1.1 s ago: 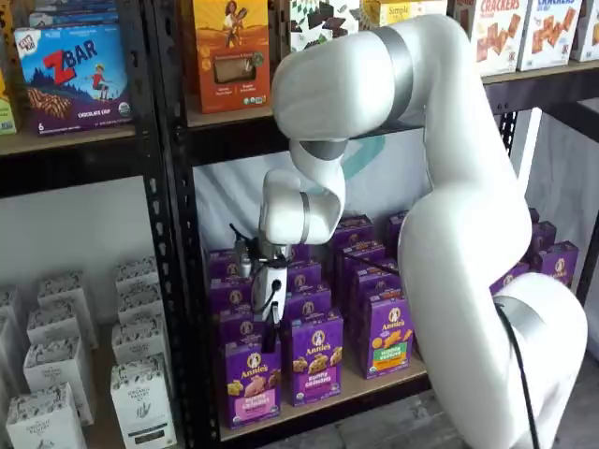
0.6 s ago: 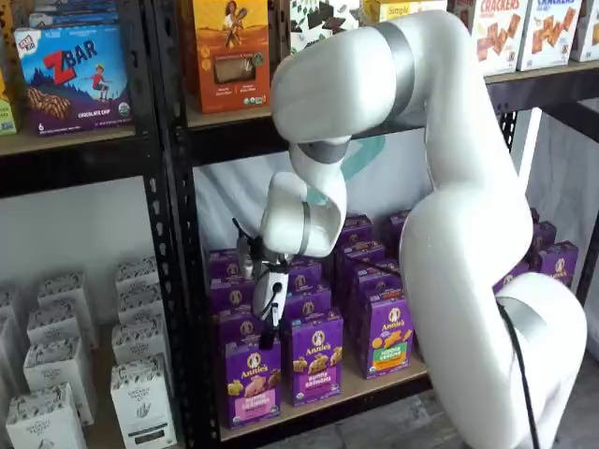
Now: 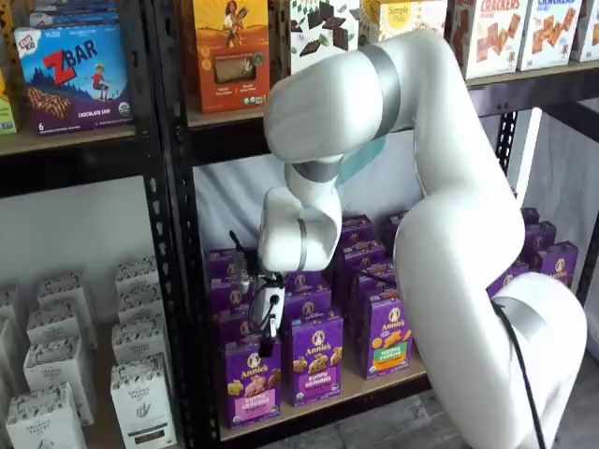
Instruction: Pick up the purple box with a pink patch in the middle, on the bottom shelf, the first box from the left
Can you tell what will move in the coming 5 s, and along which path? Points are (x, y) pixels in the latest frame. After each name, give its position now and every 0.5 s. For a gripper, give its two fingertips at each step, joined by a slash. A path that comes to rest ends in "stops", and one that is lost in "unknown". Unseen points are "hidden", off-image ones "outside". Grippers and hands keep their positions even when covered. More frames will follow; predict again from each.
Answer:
robot gripper: (265, 356)/(259, 339) (265, 359)/(258, 340) (267, 364)/(259, 344) (268, 371)/(259, 350) (267, 374)/(259, 353) (267, 375)/(259, 355) (266, 374)/(260, 357) (265, 372)/(261, 361) stops

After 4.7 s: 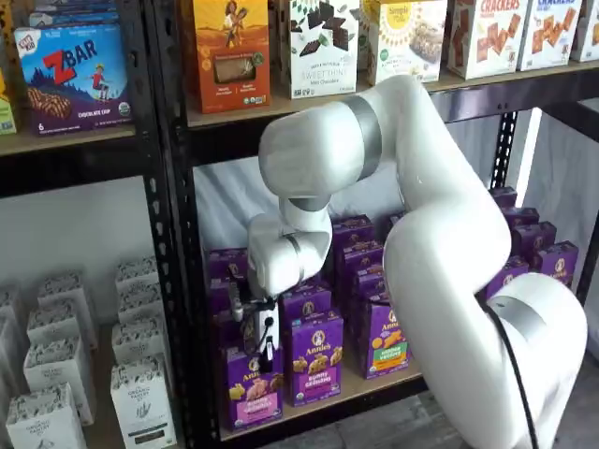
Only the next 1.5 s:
purple box with pink patch: (255, 385) (259, 389) (265, 391) (280, 389)
robot gripper: (266, 373)/(262, 362) (270, 376)/(266, 365) (277, 374)/(272, 364) (293, 369)/(287, 360)

